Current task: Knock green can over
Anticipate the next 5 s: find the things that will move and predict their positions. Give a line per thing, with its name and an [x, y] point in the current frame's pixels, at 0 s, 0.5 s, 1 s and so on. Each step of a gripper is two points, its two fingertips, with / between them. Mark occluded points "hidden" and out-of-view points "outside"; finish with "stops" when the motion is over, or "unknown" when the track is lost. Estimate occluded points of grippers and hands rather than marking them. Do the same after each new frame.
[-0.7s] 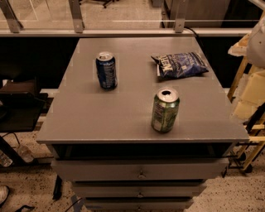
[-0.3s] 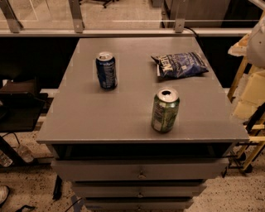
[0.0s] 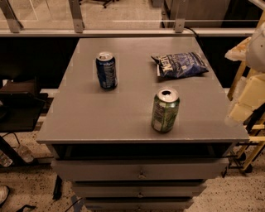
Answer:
green soda can: [165, 110] [165, 110] [165, 110] [165, 110] [165, 110] [165, 110] [165, 110] [165, 110] [164, 107] [164, 101] [166, 86]
robot gripper: [228, 123]/[226, 56] [208, 136]/[212, 78] [196, 138]/[203, 83] [188, 138]/[194, 83] [178, 139]/[183, 86] [171, 138]/[176, 86] [166, 134]/[171, 88] [160, 126]/[166, 93] [157, 119]/[164, 94] [158, 112]/[163, 87] [161, 97]/[163, 75]

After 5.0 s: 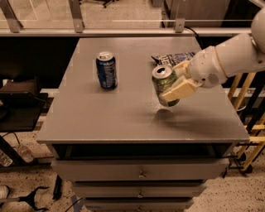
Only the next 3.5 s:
green soda can: [166, 86] [157, 92] [153, 98] [152, 103] [152, 103] [153, 105] stops
robot gripper: [161, 97]/[163, 75] [157, 103]/[154, 81] [155, 110]/[150, 87] [155, 116]/[149, 92] [155, 116]/[149, 92] [158, 121]/[149, 89] [162, 126]/[148, 86] [166, 130]/[147, 83]

